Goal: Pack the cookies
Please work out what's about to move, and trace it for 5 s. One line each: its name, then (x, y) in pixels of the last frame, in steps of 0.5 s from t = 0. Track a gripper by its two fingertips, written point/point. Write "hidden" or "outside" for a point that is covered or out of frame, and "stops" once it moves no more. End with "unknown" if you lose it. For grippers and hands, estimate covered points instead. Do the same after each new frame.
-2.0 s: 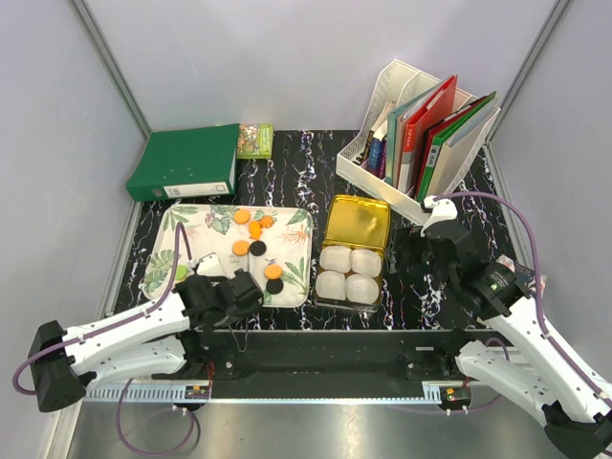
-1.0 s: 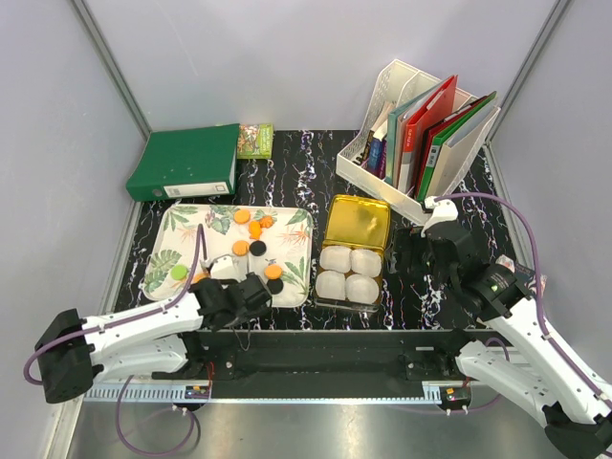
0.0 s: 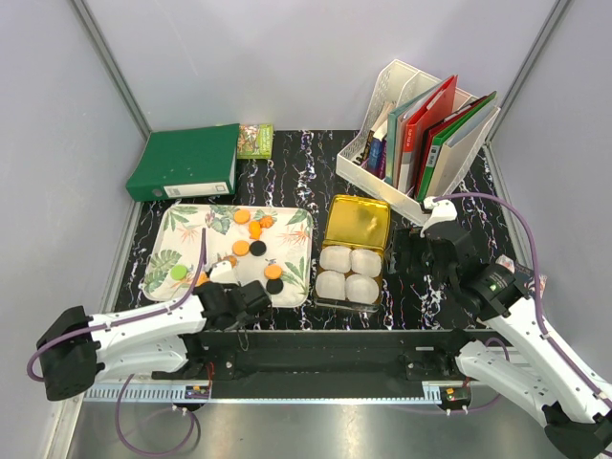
metal tongs: (236, 299) (246, 279) (249, 271) (249, 268) (248, 268) (246, 269) (256, 273) (258, 271) (260, 270) (258, 269) (254, 270)
robot's left gripper: (234, 318)/(243, 314) (247, 291)/(258, 289) (262, 282)/(267, 282) (242, 279)/(258, 278) (239, 281)/(254, 279) (242, 282)/(254, 281) (241, 286)/(263, 285) (246, 285)/(266, 283) (250, 287)/(269, 286) (244, 284)/(261, 281) (246, 287)/(262, 284)

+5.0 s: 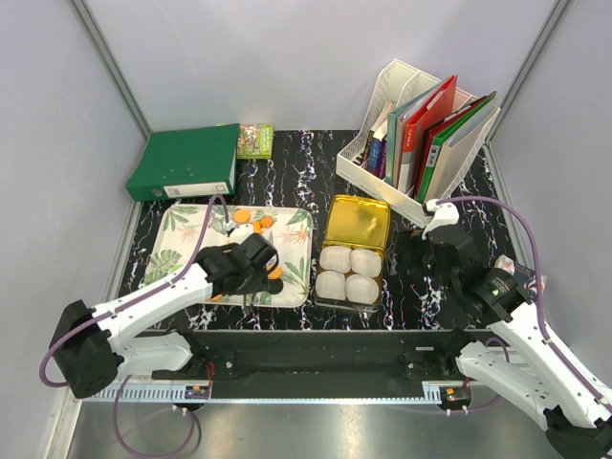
metal tongs: (254, 270) (252, 274) (251, 274) (253, 265) (262, 258) (301, 264) (314, 268) (316, 273) (317, 275) (303, 278) (282, 281)
black round cookie: hidden hidden hidden hidden hidden hidden (335, 243) hidden (334, 262) stops
robot's left gripper: (246, 287)/(262, 284) (245, 291)/(259, 289) (244, 294)/(255, 293) (241, 292)/(252, 291) (254, 266)/(265, 266) (292, 273)/(303, 275) (306, 276)/(316, 279) (303, 282)/(314, 285) (301, 285)/(316, 290) (289, 274)/(307, 277) (240, 284)/(255, 283)

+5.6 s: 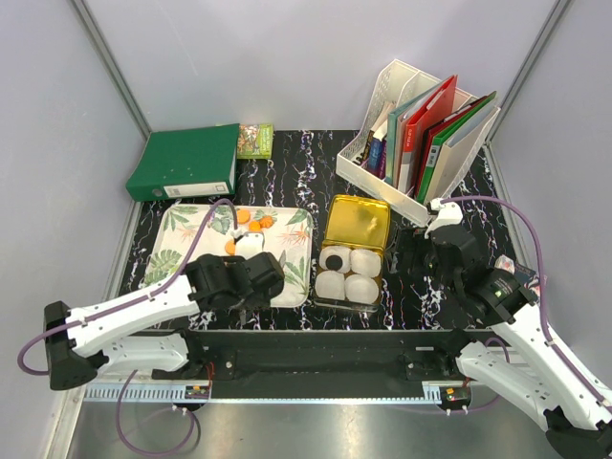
metal tongs: (260, 285) (262, 292) (258, 293) (262, 294) (278, 285) (305, 270) (335, 273) (344, 277) (333, 277) (262, 289) (259, 307)
orange round cookie: hidden hidden hidden hidden hidden (322, 242) (355, 248) (363, 256) (360, 261) stops
robot's left gripper: (248, 297)/(265, 298) (253, 304)/(270, 305) (247, 306)/(265, 305) (254, 306)/(265, 306) (261, 293)/(273, 293) (296, 278)/(308, 280) (326, 279)/(336, 283) (331, 282)/(345, 288) (322, 280)/(338, 286) (251, 301)/(268, 302) (250, 319)/(267, 320)

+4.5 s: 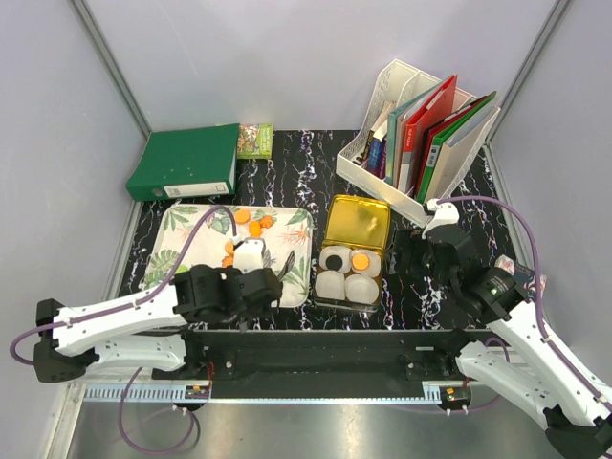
metal tongs: (262, 288) (259, 307) (262, 314) (282, 301) (307, 290) (337, 293) (345, 303) (327, 295) (258, 258) (245, 245) (253, 241)
black round cookie: hidden (274, 286) (274, 286) hidden hidden hidden hidden hidden (361, 286) stops
robot's left gripper: (251, 301)/(268, 303) (250, 319)/(267, 320) (254, 326)/(266, 327) (259, 313)/(270, 314) (297, 295)/(308, 298) (328, 299)/(339, 303) (333, 308)/(347, 315) (323, 303)/(339, 310) (241, 272)/(256, 271) (233, 261)/(248, 259) (246, 260)/(261, 259)

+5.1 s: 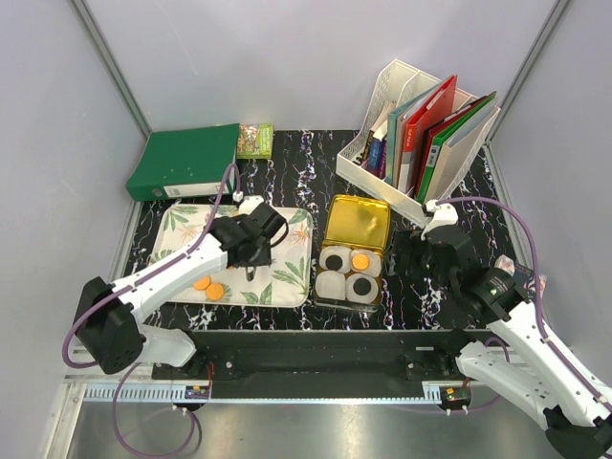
metal tongs: (254, 240) (253, 248) (251, 253) (249, 247) (250, 246) (252, 252) (253, 257) (255, 259) (258, 255) (276, 258) (313, 294)
orange fish-shaped cookie: hidden hidden hidden hidden (258, 229) hidden hidden hidden hidden (295, 228) (334, 268)
robot's left gripper: (246, 259)/(261, 258) (245, 266)/(259, 265) (243, 270)/(257, 268) (245, 270)/(253, 269) (246, 246)/(252, 245) (246, 268)/(260, 267) (245, 276)/(260, 275) (252, 275)/(262, 275) (244, 268)/(254, 267) (272, 270)/(282, 272) (302, 303)/(312, 309)

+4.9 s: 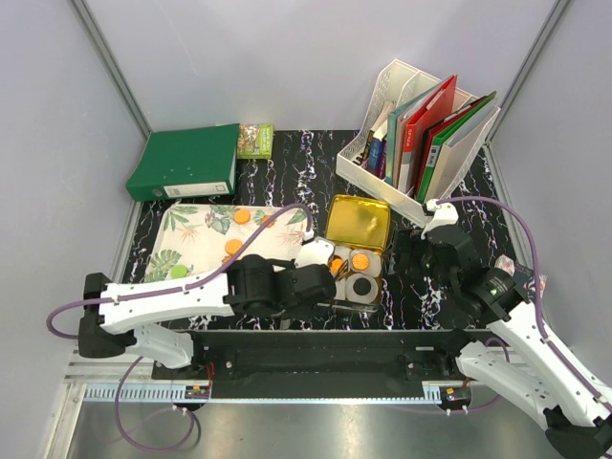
metal tongs: (314, 293) (311, 301) (311, 300) (292, 289) (235, 257) (239, 255) (239, 262) stops
orange fish-shaped cookie: (336, 266) (329, 278) (327, 281) (325, 286) stops
robot's left gripper: (301, 300)/(311, 305) (297, 311)/(307, 316) (294, 311)/(309, 318) (286, 300)/(304, 306) (220, 270)/(236, 267) (227, 266)/(246, 263) (225, 270)/(251, 267) (214, 256)/(249, 245) (238, 261)/(273, 257) (242, 254)/(277, 252) (246, 256)/(281, 253)
robot's right gripper: (384, 254)/(418, 252) (384, 254)/(418, 252) (384, 254)/(418, 252) (384, 254)/(418, 252) (384, 254)/(417, 253) (385, 254)/(418, 252) (385, 254)/(418, 252) (383, 255)/(416, 253) (368, 239)/(399, 241) (384, 217)/(412, 226) (404, 228)/(418, 236)

